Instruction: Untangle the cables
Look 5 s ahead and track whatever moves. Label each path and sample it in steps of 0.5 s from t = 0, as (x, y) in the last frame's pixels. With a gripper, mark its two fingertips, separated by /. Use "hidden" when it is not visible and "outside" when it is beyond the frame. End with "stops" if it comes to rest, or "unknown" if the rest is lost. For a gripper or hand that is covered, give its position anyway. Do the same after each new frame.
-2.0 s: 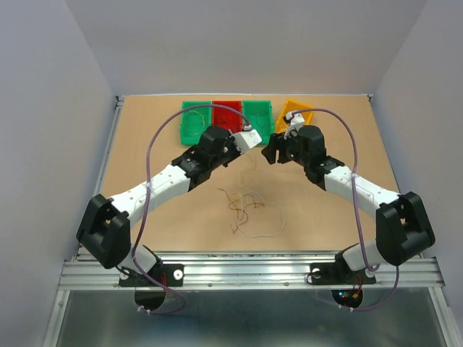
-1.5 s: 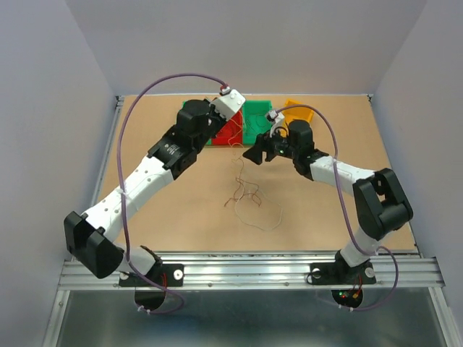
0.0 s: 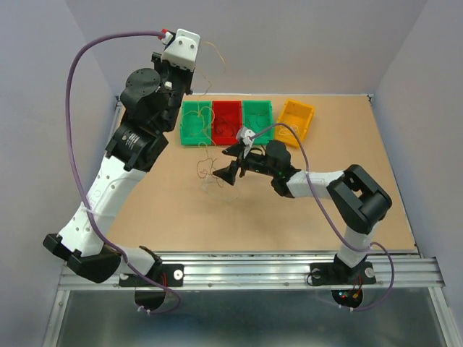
yellow cable: (206, 101) (200, 101) (195, 98) (201, 98) (206, 98) (189, 76) (191, 87) (111, 47) (153, 76) (181, 93) (188, 79)
white cable: (218, 188) (215, 176) (218, 171) (218, 175) (218, 180) (211, 189) (255, 200) (284, 185) stops
reddish-brown cable: (208, 171) (213, 172) (229, 179) (220, 178) (211, 178) (201, 179) (253, 187) (285, 182) stops
robot's left gripper: (183, 53)/(183, 53) (163, 17)/(163, 17) (144, 9)/(144, 9) (179, 41)/(179, 41) (182, 43)/(182, 43) (159, 21)/(159, 21) (114, 16)/(114, 16) (86, 30)/(86, 30) (139, 58)/(139, 58) (169, 79)/(169, 79) (168, 57)/(168, 57)
robot's right gripper: (212, 171)/(221, 152) (212, 171)/(212, 171) (241, 188)/(244, 185) (224, 182)/(236, 164) (197, 162)/(208, 147) (205, 164)/(205, 164) (263, 167)/(263, 167) (308, 174)/(308, 174) (306, 174)/(306, 174) stops

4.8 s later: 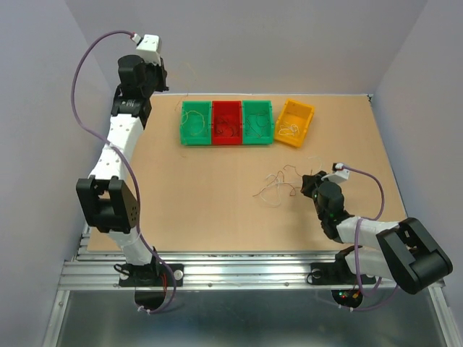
yellow cable: (184, 90) (193, 72) (194, 86) (196, 89) (194, 80) (197, 96) (195, 108) (198, 116) (202, 123) stops
robot's left gripper: (166, 72)/(166, 72) (158, 24)/(158, 24) (180, 60)/(180, 60) (180, 61)/(180, 61) (173, 41)/(173, 41) (176, 56)/(176, 56) (174, 87)/(174, 87) (168, 85)/(168, 85) (188, 111)/(188, 111) (190, 119)/(190, 119) (186, 113)/(192, 116)

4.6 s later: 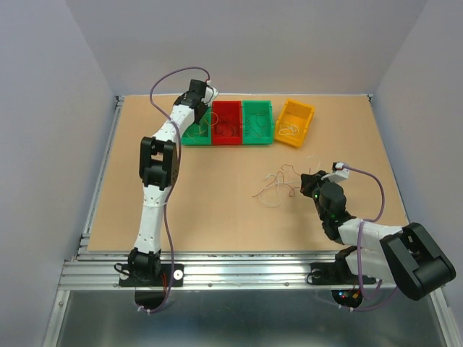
white cable: (284, 185) (284, 185) (284, 185) (283, 185) (278, 184) (266, 182) (256, 179) (260, 173) (261, 168) (256, 173) (251, 178)
reddish-brown cable: (284, 183) (284, 183) (284, 183) (284, 183) (276, 185) (261, 182) (248, 179) (252, 176) (253, 177) (257, 187) (257, 195)
robot's left gripper: (191, 120)/(191, 120) (184, 104)/(191, 107) (186, 110)/(194, 115) (197, 125)/(199, 126) (189, 110)/(198, 114) (214, 129)/(227, 141) (221, 138)/(231, 157) (246, 160)/(250, 174) (250, 163)/(253, 169) (251, 168)/(251, 168) (242, 154)/(242, 154)
robot's right gripper: (303, 174)/(303, 174) (303, 174)/(303, 174) (303, 174)/(303, 174) (303, 174)/(303, 174) (291, 170)/(291, 170) (260, 153)/(260, 153) (251, 162)/(251, 162) (254, 155)/(254, 155) (254, 155)/(254, 155) (253, 166)/(260, 161) (247, 179)/(259, 168)

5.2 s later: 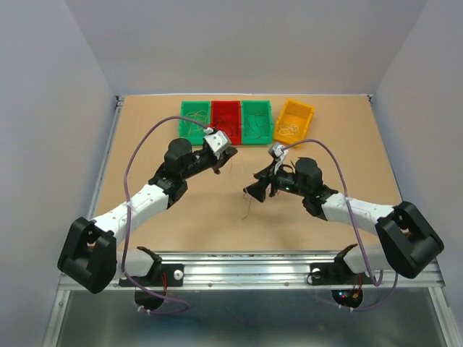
white cable: (250, 178) (248, 179) (247, 167) (254, 178) (257, 179) (255, 181) (254, 174) (251, 136) (274, 111) (283, 118) (288, 130)
reddish-brown cable: (255, 196) (255, 196) (260, 196) (260, 195) (261, 191) (261, 192) (261, 191) stops
robot's left gripper: (237, 150)/(237, 150) (237, 151)/(237, 151) (230, 141)/(230, 141) (238, 149)/(238, 149) (238, 152)/(238, 152) (241, 154)/(241, 154) (237, 150)/(241, 157) (217, 126)/(227, 140) (210, 130)/(222, 141) stops
robot's right gripper: (242, 190)/(252, 177) (228, 192)/(232, 185) (232, 185)/(232, 185) (239, 170)/(239, 170) (252, 154)/(252, 154) (244, 163)/(249, 159) (245, 161)/(245, 161) (244, 127)/(244, 127) (272, 81)/(272, 81) (286, 95)/(286, 95) (302, 107)/(302, 107)

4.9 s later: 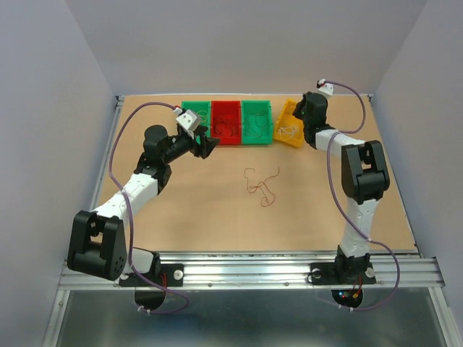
robot's left gripper: (208, 128)/(220, 139) (208, 128)/(220, 139) (207, 127)/(219, 138) (207, 128)/(219, 139) (207, 129)/(219, 140) (206, 129)/(219, 140) (206, 129)/(219, 140) (206, 130)/(219, 140) (206, 130)/(219, 141) (212, 132)/(224, 144) (240, 150)/(251, 170)
robot's right gripper: (299, 104)/(299, 104) (300, 115)/(300, 115) (297, 115)/(300, 117) (292, 103)/(308, 109) (295, 111)/(311, 117) (282, 149)/(299, 155) (279, 144)/(293, 151) (282, 141)/(286, 143) (285, 135)/(285, 135) (291, 116)/(291, 116) (287, 129)/(293, 131)

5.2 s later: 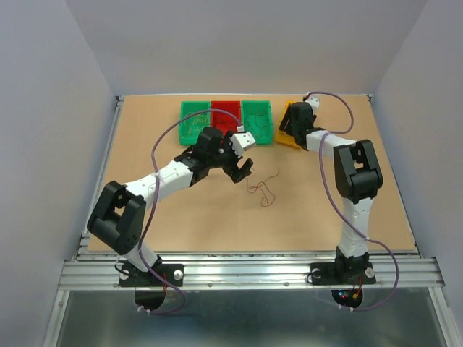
reddish-brown cable: (262, 188) (263, 188) (266, 190) (267, 188) (259, 179) (240, 153) (228, 128) (216, 103) (250, 87) (260, 93) (260, 118)
robot's left gripper: (240, 154)/(251, 173) (250, 177)/(260, 196) (251, 185)/(259, 197) (255, 192)/(255, 192) (252, 183)/(252, 183) (224, 149)/(224, 149) (219, 102)/(219, 102) (218, 115)/(218, 115) (243, 98)/(243, 98) (254, 103)/(254, 103) (252, 114)/(252, 114)
robot's right gripper: (285, 124)/(299, 129) (297, 121)/(317, 127) (302, 125)/(322, 132) (300, 132)/(319, 139) (300, 134)/(319, 140) (300, 134)/(319, 141) (299, 134)/(318, 140) (299, 135)/(318, 140) (298, 135)/(317, 141) (300, 135)/(319, 141) (302, 135)/(321, 141)

